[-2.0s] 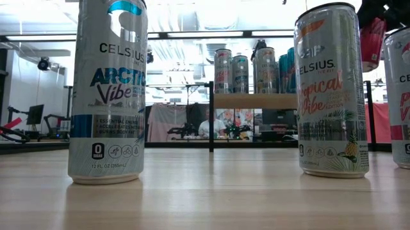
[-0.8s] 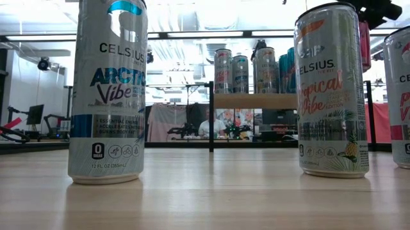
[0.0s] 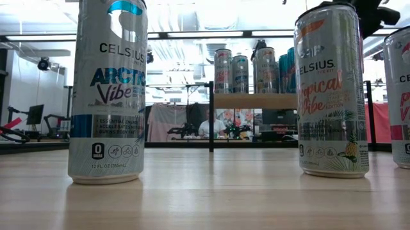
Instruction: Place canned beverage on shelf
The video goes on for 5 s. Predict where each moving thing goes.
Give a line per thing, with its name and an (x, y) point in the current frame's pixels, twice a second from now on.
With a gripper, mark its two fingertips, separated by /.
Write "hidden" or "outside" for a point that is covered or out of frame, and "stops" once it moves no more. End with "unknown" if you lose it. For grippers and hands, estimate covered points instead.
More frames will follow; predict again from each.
robot's right gripper: (328, 47)/(346, 47) (323, 57)/(342, 57) (319, 64)/(339, 64) (314, 65)/(333, 66) (312, 66)/(334, 66) (311, 65)/(334, 64) (310, 60)/(332, 60) (307, 55)/(331, 57) (305, 40)/(327, 44) (295, 34)/(315, 44) outside/(279, 17)

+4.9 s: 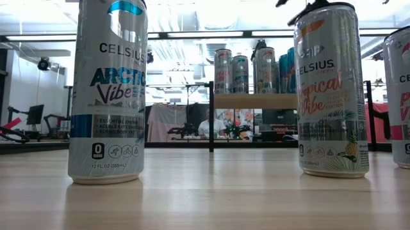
white and blue Celsius Arctic Vibe can: (109, 88) (109, 88) (109, 88) (109, 88) (112, 88) (125, 88) (136, 115) (148, 142) stops
robot's left gripper: outside outside outside outside (144, 9)/outside (148, 16)/(136, 16) (142, 30)/(124, 38) (110, 5)/outside outside outside outside
robot's right gripper: (275, 10)/(287, 26) outside outside/(263, 2) outside outside outside/(224, 22) outside/(171, 4) (150, 30)/(173, 54) (150, 70)/(173, 86) (141, 129)/(167, 133) (128, 133)/(155, 133)

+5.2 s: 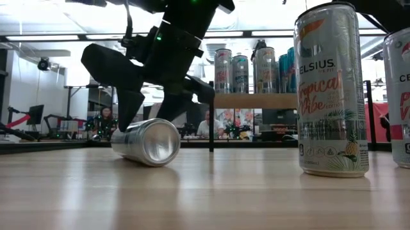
white and blue Celsius Arctic Vibe can: (146, 142) (150, 142) (165, 88) (179, 34) (199, 1) (225, 0) (220, 1) (207, 2) (198, 5) (177, 8) (149, 6)
robot's left gripper: (107, 2)/outside (95, 20)/(87, 29) (93, 23)/(86, 30) outside outside outside outside outside outside outside outside
robot's right gripper: (127, 131)/(155, 132) (123, 134)/(163, 136) (129, 165)/(164, 160) (149, 104)/(168, 104) outside outside outside outside outside outside outside/(174, 4)

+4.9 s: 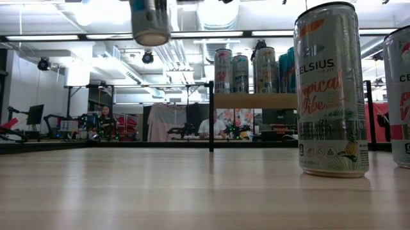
white and blue Celsius Arctic Vibe can: (149, 6) (152, 4) (162, 9) (182, 11) (208, 10) (234, 10) (252, 28) (238, 48) (238, 57) (239, 64) (242, 66)
robot's left gripper: outside outside outside outside outside outside outside (166, 7)/(162, 4) (161, 2)/(156, 2) (146, 2)/(144, 0) (147, 2)/(145, 1)
robot's right gripper: outside outside/(151, 16) (144, 3)/(153, 18) (170, 6)/(177, 19) (189, 3)/(195, 16) (223, 14)/(230, 20) (240, 33)/(252, 39) (226, 57)/(240, 62) (224, 70)/(239, 71) (231, 77)/(246, 79) (233, 78)/(248, 79)

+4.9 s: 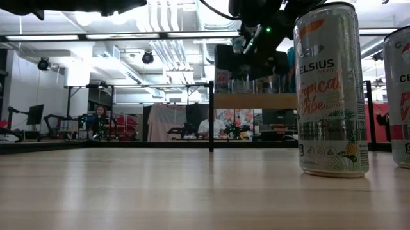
robot's right gripper: (233, 78)/(248, 79) (233, 77)/(254, 77) (229, 69)/(249, 68) (227, 52)/(247, 50) (224, 26)/(243, 22) (200, 5)/(216, 17) (233, 34)/(235, 36) (237, 43)/(237, 43) (241, 46)/(242, 46) (253, 50)/(254, 50) (252, 52)/(253, 52)

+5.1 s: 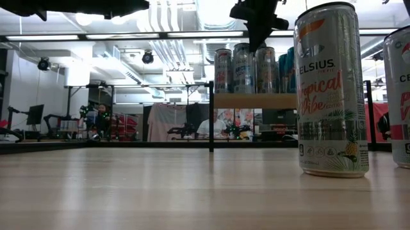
robot's left gripper: (149, 7)/(150, 6) (149, 8)/(150, 8) (149, 8)/(150, 8) (149, 9)/(150, 9) (151, 3)/outside (164, 32)/(149, 5) (171, 39)/(157, 7) (181, 45)/(169, 15) (183, 44)/(171, 14) (184, 42)/(171, 13) (184, 39)/(171, 15)
robot's right gripper: (253, 52)/(253, 52) (248, 59)/(248, 59) (245, 56)/(245, 56) (242, 47)/(242, 47) (249, 28)/(249, 28) (230, 30)/(230, 30) (225, 30)/(225, 30) (225, 30)/(225, 31) (254, 41)/(254, 41) (267, 4)/(267, 6) outside/(271, 15)

